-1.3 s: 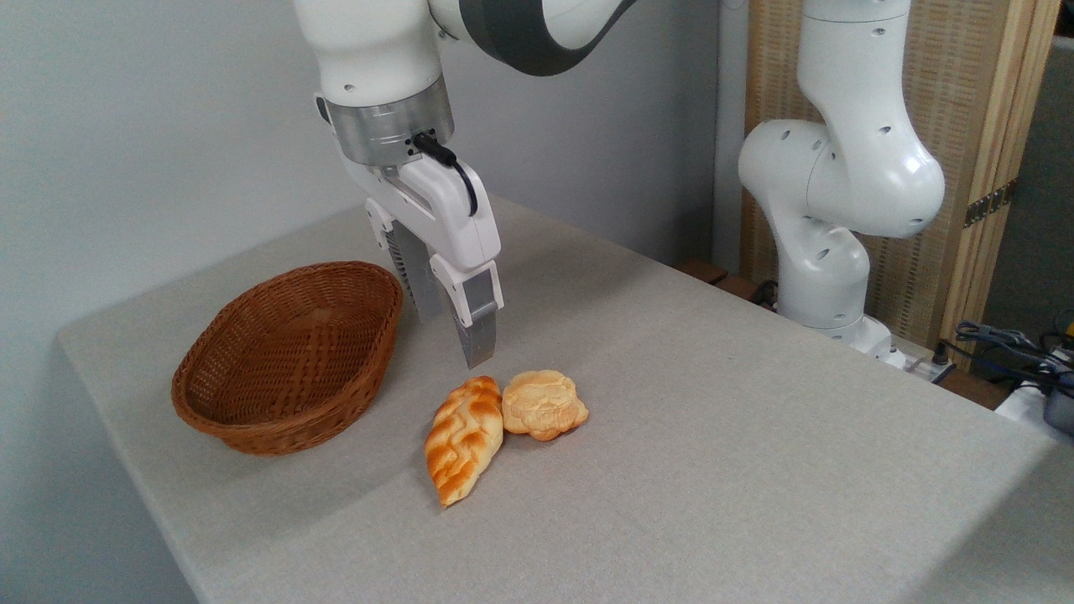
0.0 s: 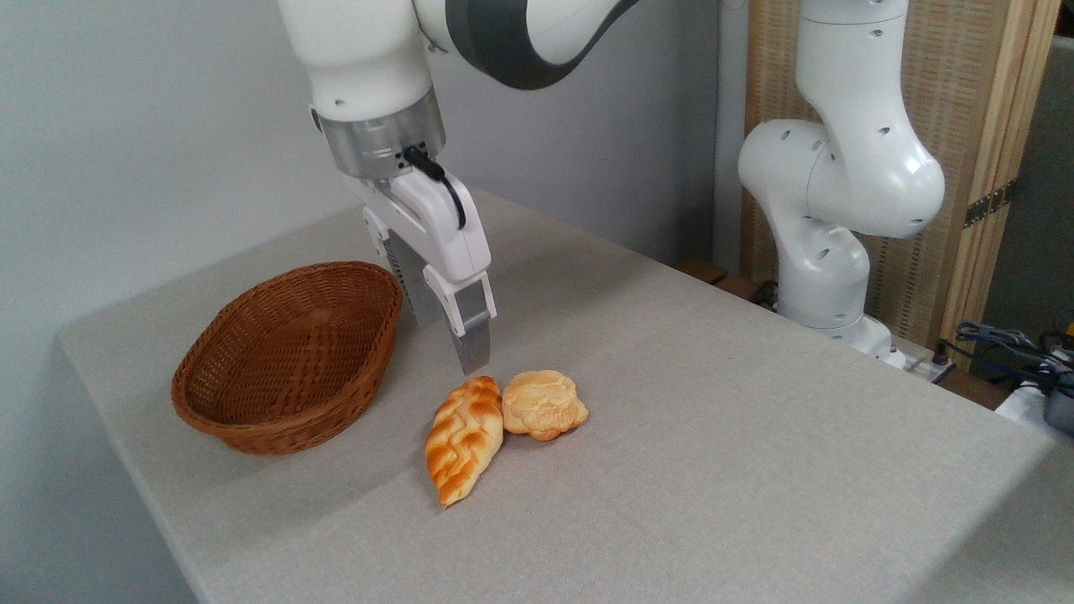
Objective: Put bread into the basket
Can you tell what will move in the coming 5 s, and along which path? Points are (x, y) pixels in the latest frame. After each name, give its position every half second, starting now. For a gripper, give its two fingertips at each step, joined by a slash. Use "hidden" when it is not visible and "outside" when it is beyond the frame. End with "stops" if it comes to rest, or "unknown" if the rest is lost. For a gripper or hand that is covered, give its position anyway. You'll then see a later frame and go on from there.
round bread roll: (544, 404) (544, 404) (544, 404) (544, 406) (542, 406) (533, 386) (452, 329) (335, 330) (293, 353) (291, 377) (292, 391)
robot gripper: (475, 369)/(426, 324) (527, 401)/(492, 356) (552, 416)/(526, 371) (548, 425)/(526, 381) (544, 425)/(528, 391) (533, 399)/(518, 370) (455, 336)/(444, 312) (342, 336)/(320, 311) (303, 359)/(272, 334) (306, 368)/(261, 336) (340, 371)/(287, 333)

